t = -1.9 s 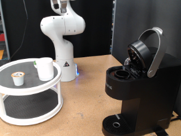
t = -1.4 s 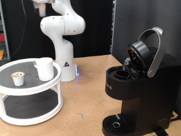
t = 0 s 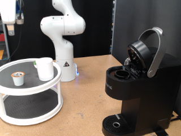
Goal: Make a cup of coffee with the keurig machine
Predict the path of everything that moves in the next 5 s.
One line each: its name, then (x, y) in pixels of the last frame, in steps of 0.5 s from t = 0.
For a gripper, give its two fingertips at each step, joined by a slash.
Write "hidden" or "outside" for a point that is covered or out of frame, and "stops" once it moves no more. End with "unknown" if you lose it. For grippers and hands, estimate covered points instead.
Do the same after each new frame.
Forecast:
white coffee pod with orange rim: (18, 79) (18, 79) (18, 79) (18, 79) (18, 79) (18, 79) (18, 79) (19, 76) (20, 73) (21, 68) (22, 57)
white robot gripper: (12, 35)/(12, 29) (11, 37)/(11, 31) (12, 43)/(12, 36) (13, 55)/(14, 48) (12, 66)/(12, 58) (15, 75)/(16, 67) (19, 81)/(18, 73) (20, 78)/(19, 71) (21, 75)/(19, 70) (22, 69)/(20, 65) (23, 58)/(21, 55)

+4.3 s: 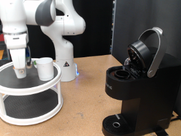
white coffee pod with orange rim: (20, 72) (21, 61) (36, 55) (53, 53) (66, 53) (77, 55) (85, 59) (93, 62) (102, 63) (112, 61) (120, 61)
white robot gripper: (21, 73)/(20, 69) (23, 63)/(21, 59) (37, 56)/(36, 52) (53, 53)/(52, 50) (66, 54)/(65, 51) (78, 56)/(76, 53) (86, 59)/(84, 56) (95, 63)/(92, 60) (104, 64)/(101, 61) (115, 61)/(111, 59) (123, 62)/(118, 59)

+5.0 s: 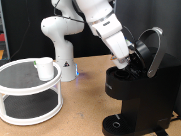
white coffee pod with orange rim: (120, 61) (122, 63) (121, 67) (121, 71) (123, 74) stops
white robot gripper: (123, 62)/(118, 59) (125, 64)/(119, 61) (125, 69)/(119, 65) (125, 74)/(119, 69) (126, 79)/(119, 69) (123, 76)/(116, 67) (120, 72)/(113, 65) (114, 69)/(109, 62) (105, 50)/(100, 46) (102, 42)/(98, 38) (117, 36)/(109, 32)

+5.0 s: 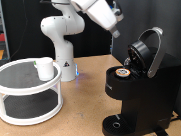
black Keurig lid with silver handle: (146, 53) (146, 53) (146, 53) (146, 53) (146, 53) (146, 53) (142, 54) (138, 55) (133, 59) (130, 64) (130, 65)
white robot gripper: (117, 36)/(109, 32) (138, 32)/(125, 27) (150, 25)/(138, 22) (156, 25)/(147, 23) (161, 24)/(157, 24) (161, 27)/(158, 27) (152, 28)/(149, 28) (143, 30)/(140, 29) (127, 39)/(124, 38) (114, 54)/(111, 52) (106, 66)/(104, 64)

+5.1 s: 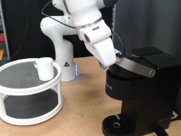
black Keurig lid with silver handle: (130, 65) (130, 65) (130, 65) (130, 65) (130, 65) (130, 65) (130, 66) (129, 68) stops
white robot gripper: (105, 68)/(102, 67) (102, 68)/(100, 66) (99, 67)/(97, 66) (103, 59)/(101, 58) (109, 50)/(107, 48) (116, 51)/(113, 50) (114, 56)/(112, 54) (110, 65)/(108, 63) (109, 67)/(107, 65) (110, 66)/(108, 64) (114, 57)/(111, 56)

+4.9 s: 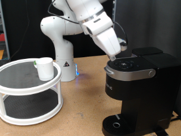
white robot gripper: (113, 60)/(111, 59) (115, 45)/(113, 44) (119, 43)/(117, 42) (103, 39)/(102, 38) (89, 36)/(89, 34) (78, 35)/(80, 33) (65, 33)/(66, 31) (52, 32)/(53, 30) (44, 32)/(45, 30) (35, 31)/(37, 28) (32, 29)/(34, 26)

